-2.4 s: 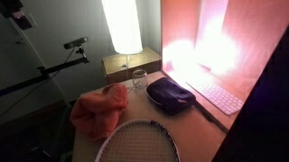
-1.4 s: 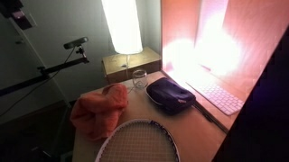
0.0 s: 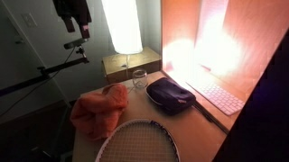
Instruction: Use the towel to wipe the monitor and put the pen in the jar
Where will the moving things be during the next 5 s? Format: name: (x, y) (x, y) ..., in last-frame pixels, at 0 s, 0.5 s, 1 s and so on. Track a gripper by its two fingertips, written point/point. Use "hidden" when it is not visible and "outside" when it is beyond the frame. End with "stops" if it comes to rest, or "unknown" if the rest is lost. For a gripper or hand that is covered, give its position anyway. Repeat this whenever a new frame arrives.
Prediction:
black robot gripper: (71, 31)/(86, 38) (84, 47)/(97, 56) (97, 51)/(113, 58) (109, 51)/(127, 56) (110, 53)/(128, 58) (112, 63)/(130, 69) (111, 78)/(129, 85) (106, 83)/(125, 89) (100, 88)/(120, 92) (99, 89)/(120, 92) (103, 87)/(124, 86)

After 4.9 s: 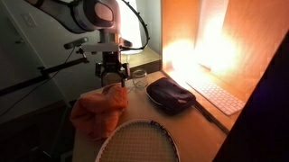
orange towel: (99, 111) (99, 111) (99, 111) (99, 111) (99, 111) (100, 111) (102, 110) (106, 105) (110, 100) (111, 90) (111, 82)
black robot gripper: (103, 87)/(123, 87) (104, 86)/(125, 86) (105, 87)/(125, 87) (107, 88)/(126, 87) (111, 87)/(129, 85) (115, 88)/(130, 88) (119, 87)/(129, 87) (120, 79)/(127, 79) (121, 71)/(124, 70) (116, 61)/(118, 60) (110, 53)/(112, 52)

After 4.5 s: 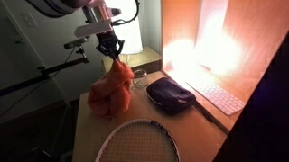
orange towel: (111, 90) (111, 83) (113, 80) (116, 78) (122, 76) (123, 76) (123, 76) (124, 77) (128, 78) (134, 79) (137, 81)
black robot gripper: (116, 62)/(119, 61) (110, 54)/(113, 53) (111, 51)/(113, 50) (112, 49)/(114, 48) (115, 47)/(118, 45) (116, 46)/(118, 45) (116, 46)/(118, 45) (118, 48)/(120, 46) (122, 50)/(124, 48) (126, 51)/(128, 49) (129, 54)/(131, 52)

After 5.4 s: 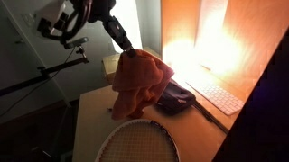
orange towel: (140, 83) (149, 86) (156, 87) (159, 92) (161, 103) (165, 121) (166, 125) (167, 127) (167, 128) (194, 129) (237, 131)
dark pen: (118, 111) (118, 111) (118, 111) (118, 111) (118, 111) (118, 111) hidden hidden hidden hidden (162, 112)
black robot gripper: (131, 56)/(134, 54) (141, 59)/(144, 58) (150, 58)/(153, 56) (152, 62)/(156, 60) (156, 76)/(160, 72) (163, 96)/(166, 91) (164, 100)/(167, 95) (165, 104)/(168, 99) (166, 104)/(169, 100) (191, 100)/(194, 94) (237, 97)/(240, 83)

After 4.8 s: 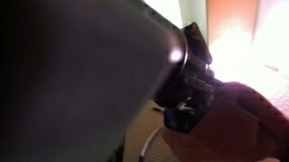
orange towel: (228, 131) (250, 131) (266, 131) hidden (266, 126) (265, 127) (265, 128) (261, 138) (257, 144) (257, 131) (246, 106)
dark pen: (162, 112) hidden hidden hidden hidden hidden (191, 112) hidden hidden hidden hidden
black robot gripper: (222, 93)/(225, 86) (261, 102)/(262, 79) (287, 123)/(287, 84) (287, 130)/(287, 81) (287, 62)/(287, 27) (287, 75)/(287, 42) (287, 87)/(287, 57) (287, 119)/(287, 95) (287, 136)/(287, 115) (287, 80)/(287, 49) (287, 23)/(287, 7)

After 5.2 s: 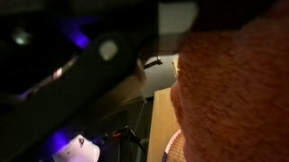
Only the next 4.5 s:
orange towel: (239, 94) (241, 111) (244, 144) (242, 156) (242, 158) (242, 158) (241, 158) (239, 158) stops
black robot gripper: (287, 5)/(287, 0) (266, 74)/(259, 48) (264, 147)/(261, 123) (267, 160)/(266, 154) (271, 160)/(270, 159) (272, 160)/(270, 160) (261, 160)/(265, 149) (240, 160)/(256, 128) (223, 160)/(239, 102) (228, 150)/(225, 90)

